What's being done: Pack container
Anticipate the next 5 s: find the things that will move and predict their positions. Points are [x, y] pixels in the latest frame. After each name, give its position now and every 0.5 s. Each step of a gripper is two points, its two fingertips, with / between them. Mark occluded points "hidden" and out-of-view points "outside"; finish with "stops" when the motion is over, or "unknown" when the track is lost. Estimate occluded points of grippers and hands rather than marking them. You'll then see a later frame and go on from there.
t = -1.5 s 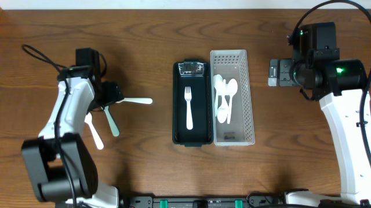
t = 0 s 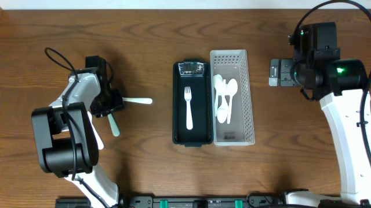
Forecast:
mint green plastic fork: [108, 116] [110, 115] [112, 115] [110, 105] [131, 90] [178, 96] [192, 110] [190, 111] stops
robot's left gripper: [107, 114]/[119, 110] [110, 114]/[116, 111] [112, 113]/[114, 113] [107, 107]/[109, 106] [130, 74]/[132, 73] [185, 95]/[187, 96] [187, 103]/[198, 107] [146, 75]/[175, 84] [117, 87]/[135, 65] [123, 96]/[130, 71] [129, 108]/[135, 85]

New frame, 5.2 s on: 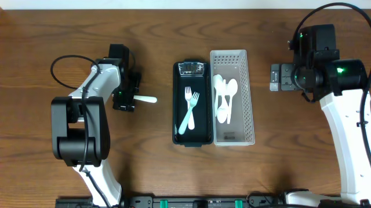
white plastic fork: [134, 97] [134, 97] [134, 98] [134, 101] [145, 103] [164, 105] [182, 106] [189, 115] [185, 122] [181, 122] [181, 122]
dark green plastic bin: [192, 103] [192, 103] [192, 103] [192, 103] [192, 103] [192, 103] [192, 103] [190, 103] [186, 103] stops
robot's left gripper: [130, 109]/[135, 85] [131, 113]/[135, 90] [131, 111]/[132, 95] [131, 106]/[132, 100] [131, 103]/[131, 102] [135, 87]/[136, 86] [185, 93]/[186, 93] [185, 103]/[193, 104] [133, 87]/[163, 88] [54, 106]/[82, 89] [74, 129]/[97, 113]
robot's right gripper: [274, 77]/[310, 76] [274, 77]/[310, 76] [274, 77]/[310, 76] [274, 78]/[310, 76] [274, 78]/[310, 77] [274, 78]/[310, 77] [274, 78]/[310, 77] [274, 79]/[310, 78] [275, 80]/[310, 78] [275, 82]/[310, 81] [275, 84]/[310, 82]

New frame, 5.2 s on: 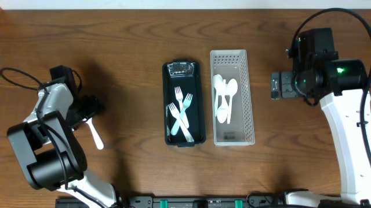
white plastic spoon: [92, 129] [92, 129] [92, 129] [93, 129] [93, 129] [94, 128] [95, 131] [110, 118] [144, 105] [177, 101] [180, 109]
robot's left gripper: [76, 128]/[98, 112] [75, 123]/[97, 107] [79, 119]/[95, 107] [82, 119]/[93, 111] [83, 122]/[94, 114] [84, 121]/[92, 115] [85, 120]/[92, 116] [96, 101]/[104, 98] [152, 91]/[161, 91] [179, 76]/[188, 76] [179, 89]/[187, 89]
robot's right gripper: [275, 87]/[310, 85] [275, 91]/[311, 89] [275, 92]/[311, 90] [276, 93]/[311, 91] [276, 93]/[311, 91] [276, 94]/[311, 92] [276, 94]/[311, 92] [275, 91]/[311, 89] [275, 87]/[310, 85] [275, 88]/[310, 86] [270, 94]/[303, 92]

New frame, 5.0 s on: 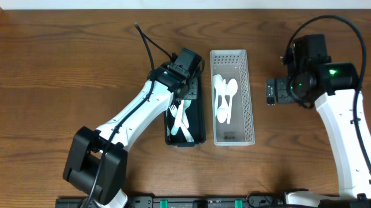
white perforated basket with spoons: [231, 98] [231, 98] [231, 98] [231, 98] [229, 98] [226, 98] [224, 98] [220, 99] stops
robot's left gripper: [179, 89]/[187, 89] [174, 88]/[188, 88] [141, 76]/[164, 71] [90, 88]/[112, 74] [86, 89]/[108, 75] [86, 89]/[109, 75] [86, 90]/[109, 76] [86, 90]/[109, 76] [85, 87]/[110, 75] [81, 67]/[110, 56] [85, 73]/[118, 66]
robot's right gripper: [270, 94]/[303, 92] [267, 100]/[300, 98] [267, 91]/[292, 90] [261, 90]/[265, 90] [246, 93]/[249, 93] [240, 93]/[243, 93] [245, 105]/[250, 106] [237, 108]/[244, 110] [247, 88]/[256, 89] [266, 46]/[296, 48] [291, 45]/[327, 54]

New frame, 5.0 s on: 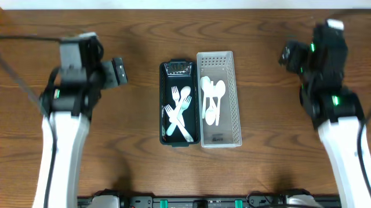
robot's left gripper: [85, 73]/[118, 66] [78, 125]/[112, 116] [80, 134]/[113, 125] [80, 134]/[113, 125] [80, 134]/[113, 125] [80, 134]/[113, 125] [80, 134]/[113, 125] [80, 134]/[113, 125] [85, 136]/[117, 129] [92, 117]/[124, 114] [95, 118]/[126, 116]
robot's right gripper: [291, 45]/[327, 54] [297, 115]/[332, 128] [297, 125]/[331, 137] [296, 136]/[330, 148] [281, 113]/[316, 114] [268, 116]/[301, 114] stops

